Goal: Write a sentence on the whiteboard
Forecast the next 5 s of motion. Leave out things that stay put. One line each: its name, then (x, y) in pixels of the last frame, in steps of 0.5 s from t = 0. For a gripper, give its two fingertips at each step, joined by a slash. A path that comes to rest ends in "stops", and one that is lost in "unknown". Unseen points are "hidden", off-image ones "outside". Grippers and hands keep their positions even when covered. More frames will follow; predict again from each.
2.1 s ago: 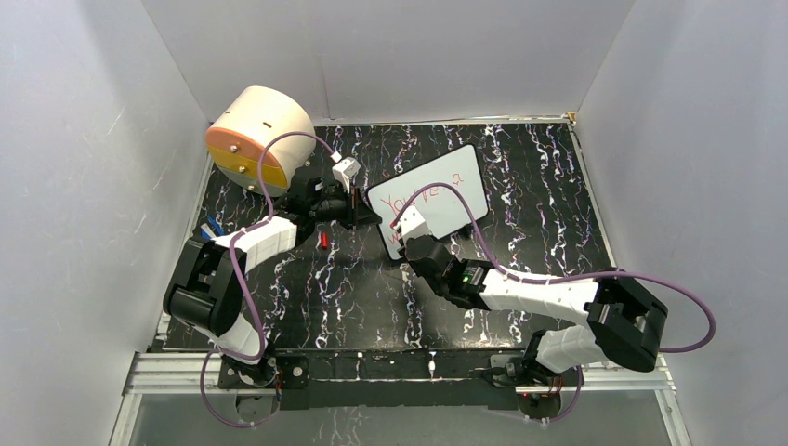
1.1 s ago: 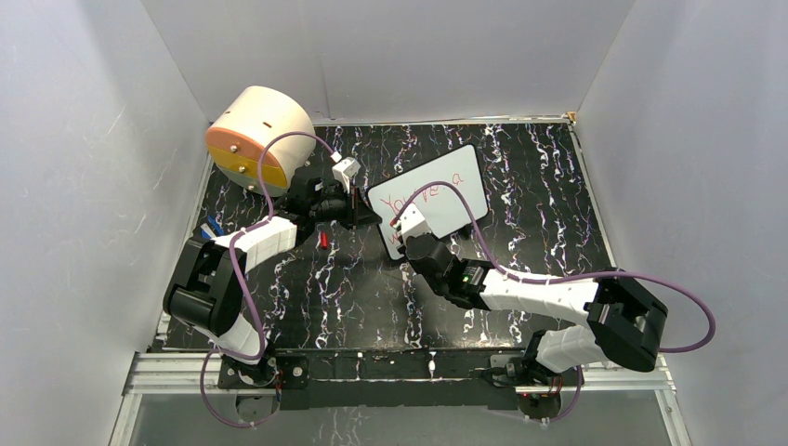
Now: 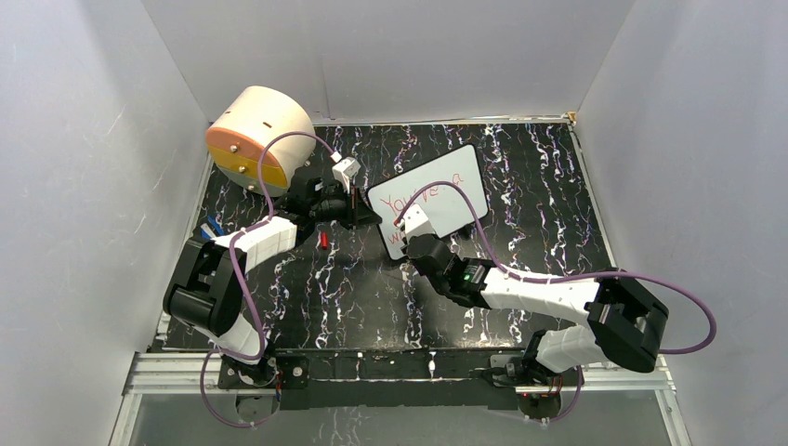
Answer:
red marker with white barrel: (405, 243) (407, 239) (410, 236) (410, 236) (409, 238) (409, 236) (411, 233) (413, 231) (415, 232) (422, 230) (427, 227)
robot's right gripper: (418, 246)/(421, 244) (420, 243)/(423, 241) (419, 236)/(423, 235) (420, 239)/(423, 237) (422, 245)/(425, 243) (421, 239)/(424, 237) (422, 234)/(425, 232) (425, 236)/(428, 234) (426, 240)/(429, 238) (430, 236)/(433, 234) (428, 232)/(432, 230)

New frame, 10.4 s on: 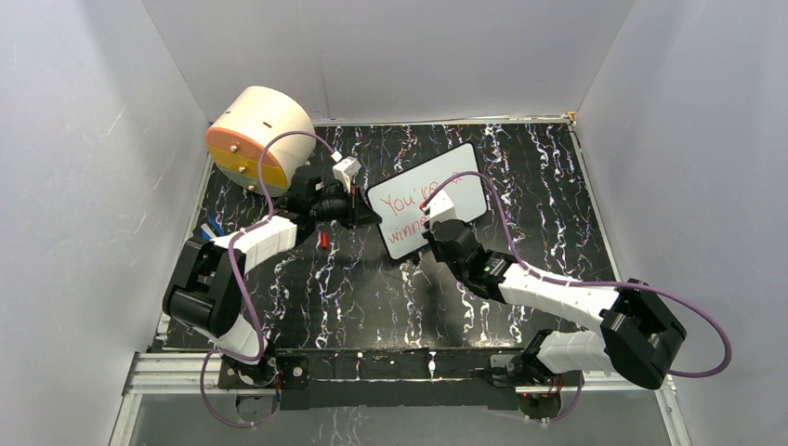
red marker with white barrel: (426, 227) (427, 225) (428, 223) (428, 222) (429, 222) (430, 223) (430, 223) (431, 221) (433, 217) (440, 211) (448, 208)
robot's right gripper: (434, 233)/(438, 231) (435, 227)/(439, 225) (435, 226)/(438, 225) (435, 226)/(438, 224) (435, 226)/(439, 224) (438, 232)/(441, 230) (437, 231)/(441, 230) (438, 227)/(441, 225) (439, 221)/(442, 220) (444, 216)/(447, 215) (452, 214)/(455, 213)

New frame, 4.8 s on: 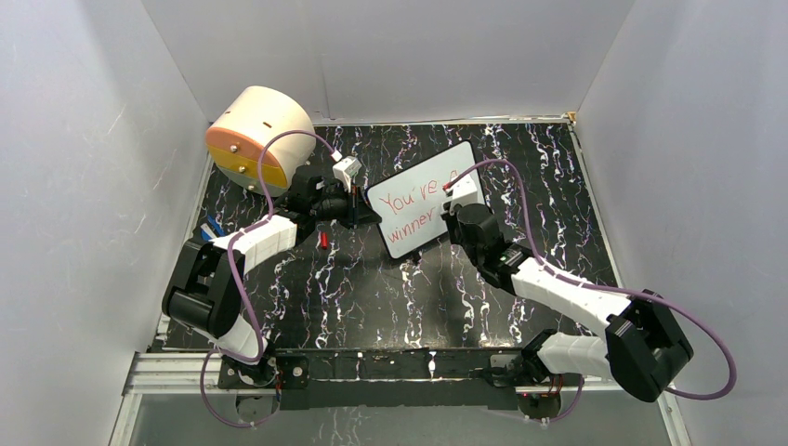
red marker with white barrel: (447, 208) (449, 206) (449, 207) (450, 211) (451, 209) (453, 207) (457, 206) (458, 209) (462, 208) (465, 204) (464, 202)

